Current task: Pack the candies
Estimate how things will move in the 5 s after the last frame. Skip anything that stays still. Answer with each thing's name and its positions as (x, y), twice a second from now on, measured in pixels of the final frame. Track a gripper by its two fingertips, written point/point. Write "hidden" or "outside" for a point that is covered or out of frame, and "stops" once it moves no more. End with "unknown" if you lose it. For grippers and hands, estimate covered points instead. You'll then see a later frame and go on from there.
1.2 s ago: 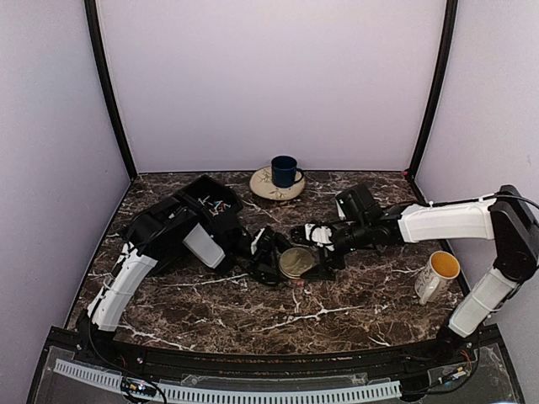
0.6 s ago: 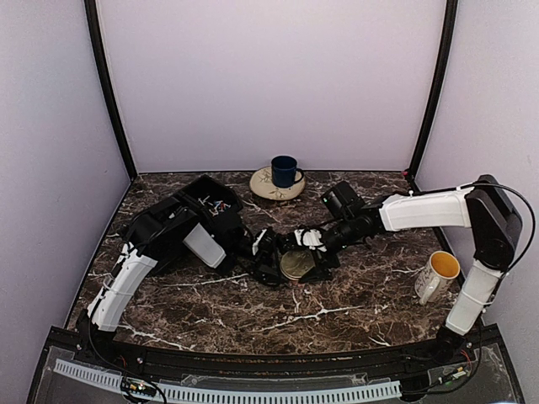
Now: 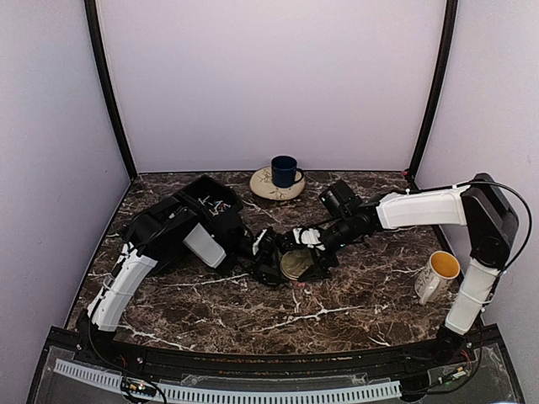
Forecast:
robot's left gripper: (301, 261)/(287, 284) (301, 261)/(287, 284) (301, 263)/(287, 286) (301, 262)/(287, 285) (300, 261)/(287, 284) (301, 253)/(293, 276) (301, 252)/(293, 276) (302, 249)/(292, 278) (288, 249)/(281, 279) (269, 246)/(268, 272) (266, 239)/(277, 258)
robot's right gripper: (299, 280)/(291, 250) (299, 278)/(291, 251) (297, 279)/(293, 252) (293, 279)/(295, 253) (288, 278)/(298, 250) (305, 258)/(321, 230) (324, 234)/(346, 210) (322, 238)/(345, 215) (310, 243)/(333, 222) (306, 224)/(333, 207) (321, 220)/(350, 205)

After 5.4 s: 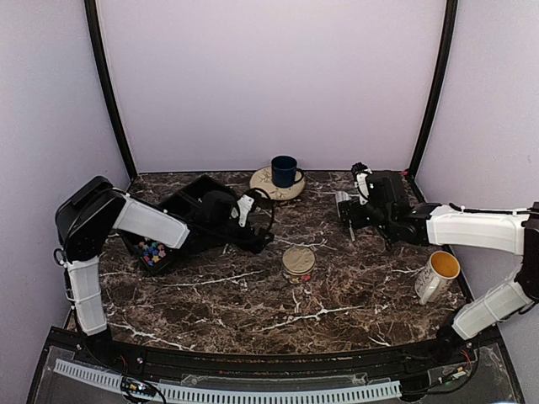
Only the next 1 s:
robot's left gripper: (248, 223)/(272, 236) (195, 197)/(229, 201) (174, 194)/(209, 199)
robot's right gripper: (340, 206)/(371, 197) (360, 194)/(393, 189) (366, 195)/(400, 192)

